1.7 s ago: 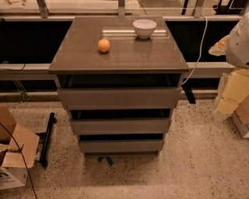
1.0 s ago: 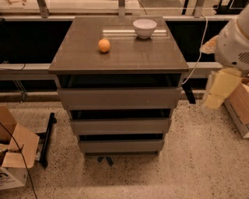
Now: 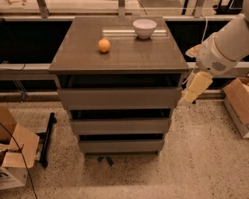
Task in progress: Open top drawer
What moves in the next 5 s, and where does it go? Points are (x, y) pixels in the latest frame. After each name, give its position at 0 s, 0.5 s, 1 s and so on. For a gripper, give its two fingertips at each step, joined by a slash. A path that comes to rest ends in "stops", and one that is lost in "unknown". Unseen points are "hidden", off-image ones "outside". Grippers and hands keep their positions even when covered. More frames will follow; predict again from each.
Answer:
robot gripper with yellow fingers: (186, 53)/(183, 103) (180, 64)/(171, 109) (172, 73)/(160, 113) (163, 80)/(151, 113) (158, 80)/(145, 109) (155, 80)/(141, 107) (153, 83)/(140, 105) (150, 86)/(140, 99) (144, 92)/(141, 99) stops

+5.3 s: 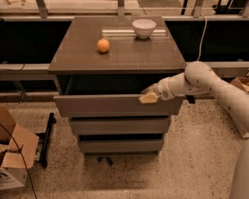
robot gripper with yellow fingers: (141, 92)/(139, 99) (146, 88)/(137, 107) (151, 88)/(138, 112) (151, 92)/(140, 111) (148, 96)/(142, 107) (149, 95)/(141, 114) (154, 91)/(140, 116) (149, 89)/(137, 114) (142, 88)/(132, 112) (143, 89)/(133, 112) (144, 89)/(133, 112)

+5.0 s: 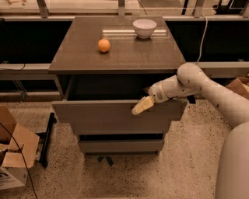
robot gripper with yellow fingers: (144, 89)/(133, 112) (153, 93)/(140, 117) (168, 100)/(152, 122) (171, 100)/(152, 127) (168, 96)/(149, 125) (159, 91)/(143, 120) (148, 88)/(135, 115) (149, 93)/(135, 114) (149, 94)/(136, 113) (148, 95)/(136, 112) (146, 96)/(137, 111)

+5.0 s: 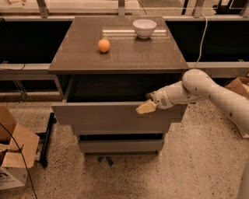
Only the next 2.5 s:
grey top drawer: (119, 100) (119, 101) (119, 102) (119, 103) (119, 104) (119, 106)
robot gripper with yellow fingers: (146, 96)/(137, 111) (146, 97)/(137, 112) (147, 99)/(138, 113) (149, 101)/(140, 117) (157, 105)/(144, 125) (165, 109)/(148, 133)

